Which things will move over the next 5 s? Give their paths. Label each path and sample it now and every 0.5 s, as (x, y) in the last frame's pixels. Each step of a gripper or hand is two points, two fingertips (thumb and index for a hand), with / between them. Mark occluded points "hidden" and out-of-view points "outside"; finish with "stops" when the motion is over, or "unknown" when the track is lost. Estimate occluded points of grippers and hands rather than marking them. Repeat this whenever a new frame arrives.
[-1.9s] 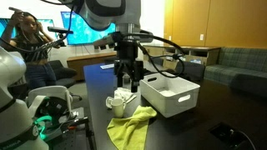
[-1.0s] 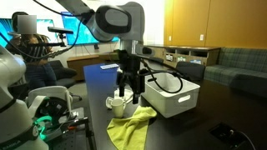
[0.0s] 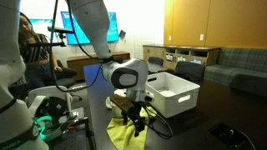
yellow-green cloth: (131, 128) (131, 128) (131, 130) (131, 132) (134, 133) (146, 131) (160, 119) (157, 94) (157, 76) (163, 57) (165, 56)
hand on the left: outside outside outside outside outside outside (27, 20)/(31, 22) (21, 34)/(24, 35) (48, 23)/(53, 25) (58, 31)/(62, 32) (63, 35)/(68, 37)
hand on the right: (57, 70)/(62, 70) (57, 70)/(62, 70) (57, 70)/(62, 70) (57, 69)/(63, 69) (58, 69)/(63, 69) (58, 70)/(64, 70) (59, 70)/(64, 70) (60, 70)/(65, 70) (61, 70)/(66, 70) stops
gripper: (136, 135)/(125, 125) (134, 138)/(124, 128) (132, 141)/(123, 130) (131, 140)/(126, 134) (136, 140)/(135, 138) (151, 131)/(149, 130) (161, 104)/(159, 104) (159, 76)/(157, 77) (159, 58)/(157, 59) (165, 38)/(163, 40) (167, 41)/(166, 42)

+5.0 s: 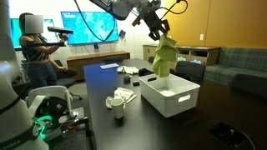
yellow-green cloth: (165, 56) (162, 63) hidden hidden hidden hidden hidden hidden hidden hidden hidden
hand on the left: (63, 35)/(68, 37) (61, 36)/(65, 38) (48, 35)/(52, 37) (35, 37)/(40, 39) outside outside outside outside outside outside outside
hand on the right: (62, 69)/(68, 69) (62, 69)/(68, 69) (61, 70)/(66, 70) (60, 71)/(65, 71) (58, 73)/(63, 73) (55, 76)/(61, 76) (53, 78)/(59, 78) (52, 80)/(57, 79) stops
gripper: (167, 41)/(166, 42) (166, 46)/(163, 48) (173, 46)/(163, 53) (184, 67)/(169, 72) (179, 103)/(165, 99) (169, 134)/(161, 120) outside/(165, 141) outside outside outside outside

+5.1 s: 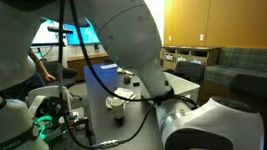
small orange ball: hidden hidden hidden hidden hidden hidden hidden (191, 135) (160, 110) (141, 101) (131, 101)
hand on the right: (50, 81)/(56, 80) (50, 81)/(56, 80) (50, 81)/(56, 80) (49, 81)/(55, 81) (49, 82)/(55, 81) (50, 81)/(55, 80) (51, 79)/(56, 78) (50, 75)/(56, 75) (50, 73)/(56, 73) stops
gripper: outside outside outside outside outside outside outside (189, 130)/(187, 130) (159, 108)/(157, 108) (140, 99)/(139, 99) (130, 99)/(129, 99)

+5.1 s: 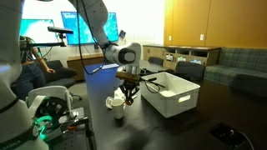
small orange ball: (129, 102) (127, 104) (126, 105) (125, 104) (123, 101) (121, 98) (118, 97) (117, 97) (117, 98) (118, 99) (118, 100)
gripper: (129, 101)/(127, 100) (126, 103)/(125, 103) (126, 103)/(124, 103) (126, 103)/(124, 102) (125, 100)/(123, 100) (121, 97)/(120, 97) (118, 96)/(116, 95) (117, 97)/(116, 96) (117, 97)/(115, 97) (118, 98)/(116, 98) (119, 99)/(118, 99)

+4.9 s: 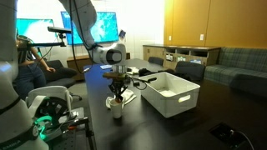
hand on the left: (23, 41)/(28, 43) (23, 40)/(28, 43) (26, 35)/(31, 37) (36, 37)/(41, 39) (38, 43)/(42, 45) (38, 45)/(42, 48) outside outside outside (32, 49)/(36, 51) (33, 50)/(36, 52)
gripper: (119, 99)/(117, 99) (122, 99)/(116, 99) (124, 98)/(117, 98) (130, 86)/(118, 88) (134, 80)/(123, 82) (132, 83)/(123, 84) (129, 88)/(119, 88) (127, 94)/(117, 94) (125, 95)/(114, 94) (125, 94)/(115, 92) (127, 95)/(119, 93)

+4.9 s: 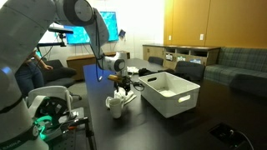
white cloth: (121, 97) (121, 98) (122, 98) (124, 99) (128, 98) (133, 99) (138, 104) (143, 114) (146, 130) (147, 136) (145, 138)
hand on the right: (48, 69)/(53, 68) (48, 69)/(53, 68) (48, 69)/(53, 69) (48, 70)/(53, 69) (48, 70)/(53, 69) (47, 70)/(53, 69) (47, 70)/(52, 70) (45, 71)/(51, 71) stops
gripper: (126, 95)/(118, 92) (128, 99)/(121, 96) (128, 102)/(121, 99) (127, 101)/(125, 100) (129, 100)/(127, 99) (136, 96)/(134, 95) (142, 97)/(141, 96) (143, 110)/(143, 108) (140, 127)/(142, 124) (138, 138)/(141, 135) (138, 140)/(145, 130)

